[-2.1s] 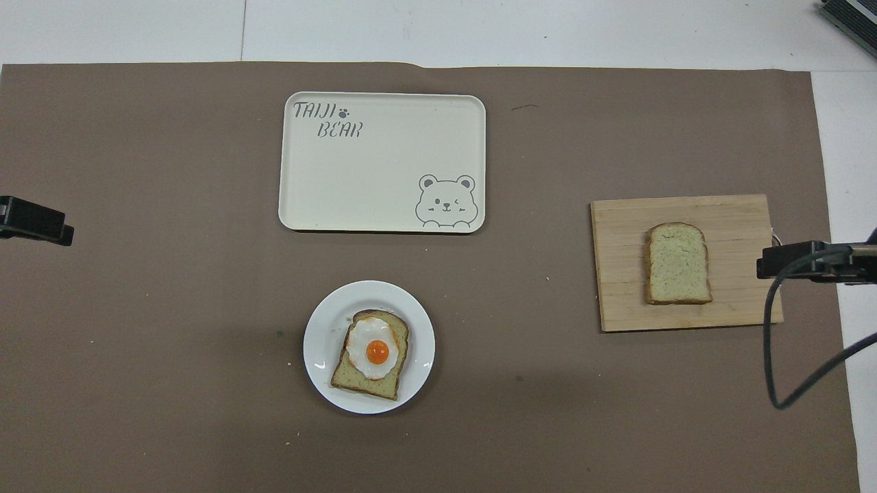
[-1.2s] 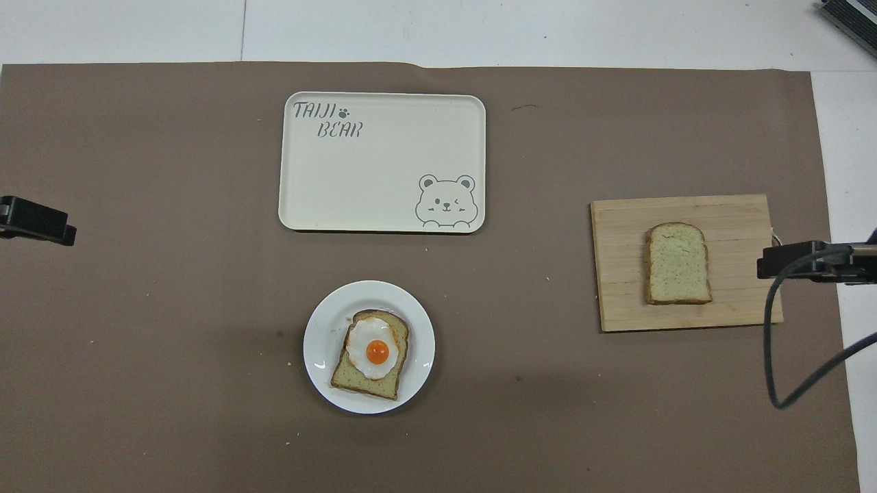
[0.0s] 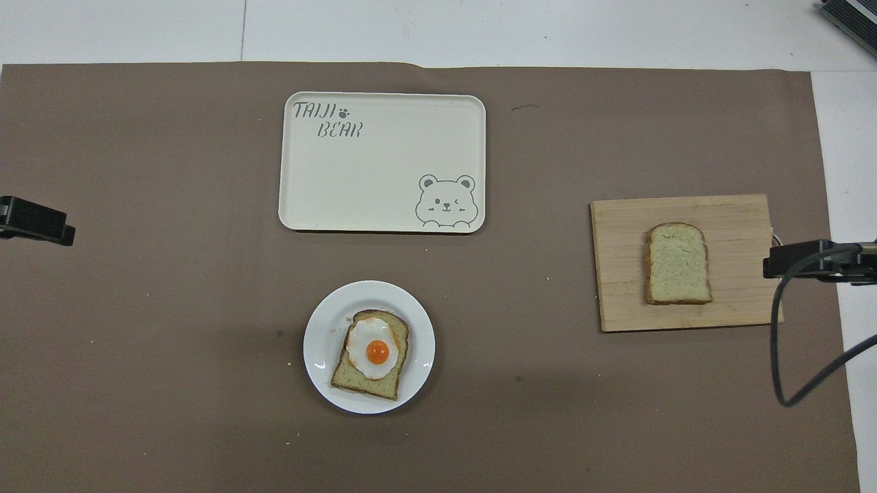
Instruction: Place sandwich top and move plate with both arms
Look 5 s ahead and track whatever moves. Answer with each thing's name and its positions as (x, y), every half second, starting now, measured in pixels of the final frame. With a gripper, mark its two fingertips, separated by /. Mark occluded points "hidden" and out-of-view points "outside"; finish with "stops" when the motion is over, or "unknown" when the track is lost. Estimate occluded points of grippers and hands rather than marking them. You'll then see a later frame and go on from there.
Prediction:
robot's right gripper: (852, 275)/(770, 268) (852, 275)/(770, 268) (852, 276)/(770, 268) (852, 276)/(770, 269) (855, 278)/(775, 275) (799, 250)/(732, 254) (768, 226)/(711, 233) (750, 229)/(702, 235) (730, 246)/(687, 250) (721, 255)/(679, 258) (710, 258)/(681, 260)

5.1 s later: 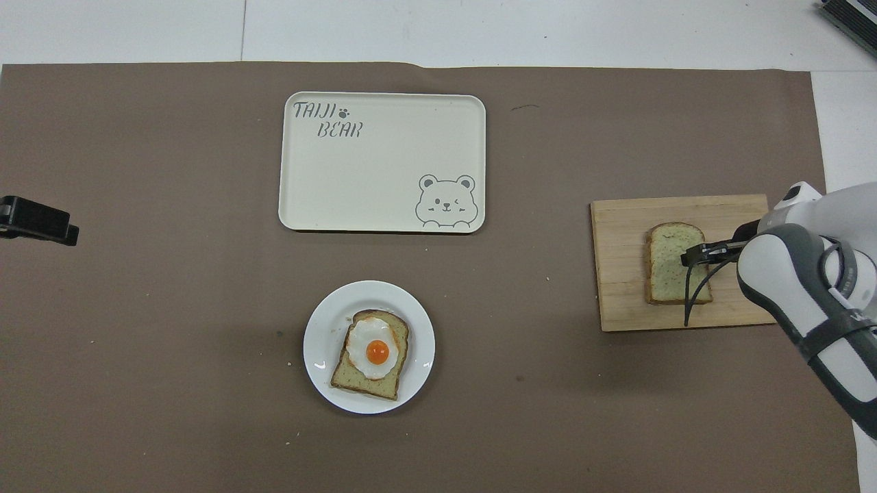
plain bread slice: (678, 264) (678, 264) (678, 261) (676, 256) (669, 255) (637, 261) (576, 276) (500, 293) (429, 315) (379, 340) (362, 351)
robot's right gripper: (706, 258)/(683, 260) (702, 258)/(694, 259) (700, 257)/(697, 257) (710, 243)/(708, 244) (700, 247)/(697, 247) (665, 251)/(662, 251) (602, 266)/(599, 266) (532, 285)/(529, 284) (460, 306)/(457, 306) (407, 332)/(403, 332) (387, 339)/(384, 339)

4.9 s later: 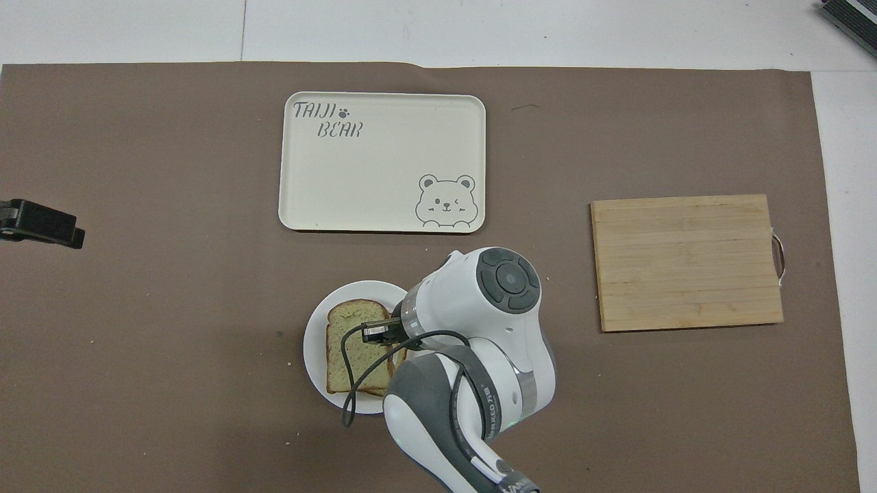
robot's left gripper: (69, 238)/outside (70, 238)/outside (88, 239)/(15, 236) (111, 246)/(56, 243) (162, 259)/(122, 257) (207, 287)/(180, 285) (240, 315)/(219, 312) (290, 335)/(266, 330) (314, 349)/(294, 346) (318, 355)/(316, 354) (318, 354)/(317, 354)
robot's right gripper: (386, 338)/(383, 338) (391, 348)/(388, 348) (401, 335)/(398, 335) (408, 336)/(388, 335) (454, 303)/(404, 305) (559, 266)/(506, 265) (626, 249)/(569, 246) (704, 220)/(642, 210) (787, 224)/(714, 212) outside/(823, 226) outside/(820, 246)

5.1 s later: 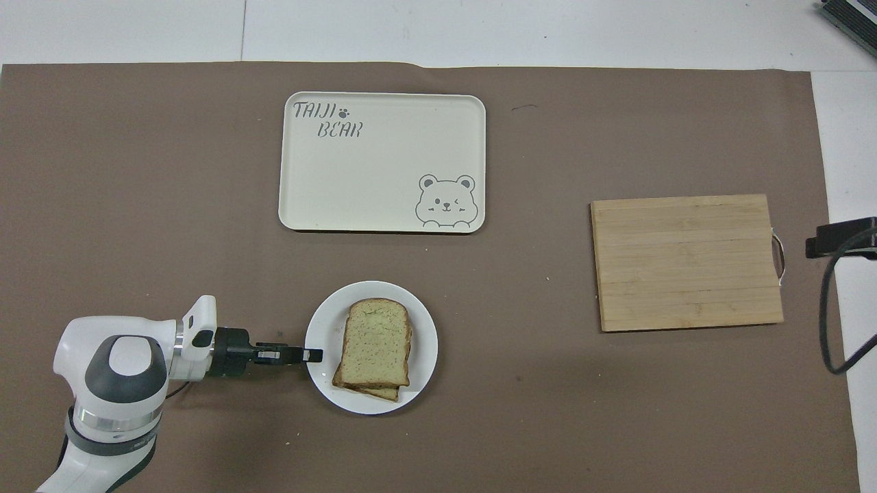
plain bread slice: (375, 344) (374, 329) (363, 276) (359, 217) (366, 177) (372, 156) stops
round white plate: (371, 348) (371, 333) (359, 281) (354, 224) (362, 184) (368, 164) stops
bread slice with fried egg: (373, 356) (373, 343) (360, 291) (355, 232) (363, 192) (370, 172) stops
robot's left gripper: (318, 353)/(317, 353) (317, 341)/(317, 341) (301, 290)/(300, 290) (297, 232)/(296, 232) (309, 193)/(309, 194) (314, 171)/(314, 172) (324, 177)/(323, 178) (324, 174)/(321, 176) (313, 157)/(297, 172) (279, 144)/(251, 158) (229, 153)/(183, 160)
robot's right gripper: outside/(814, 249) outside/(798, 250) (828, 270)/(749, 258) (854, 261)/(774, 247) stops

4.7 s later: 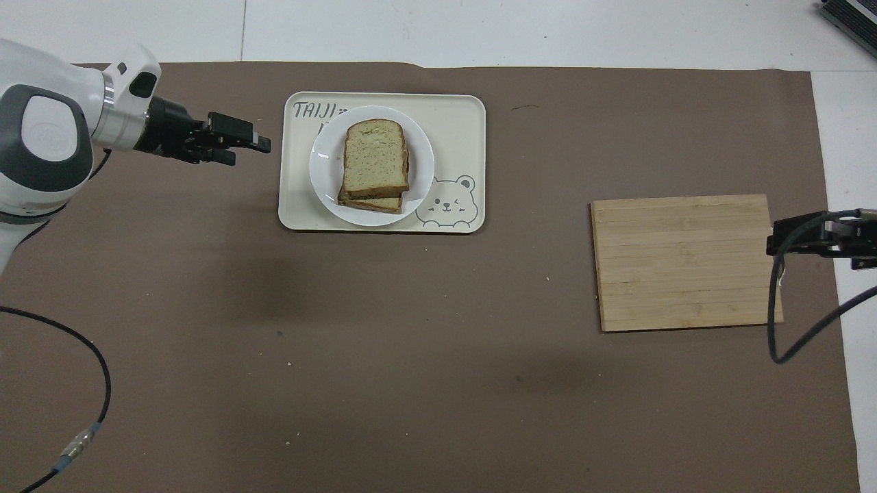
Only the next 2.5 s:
robot's left gripper: (265, 145)/(232, 157) (207, 157)/(155, 160) (145, 161)/(79, 160) (107, 188)/(29, 187) (95, 224)/(14, 224) (98, 229)/(17, 228)

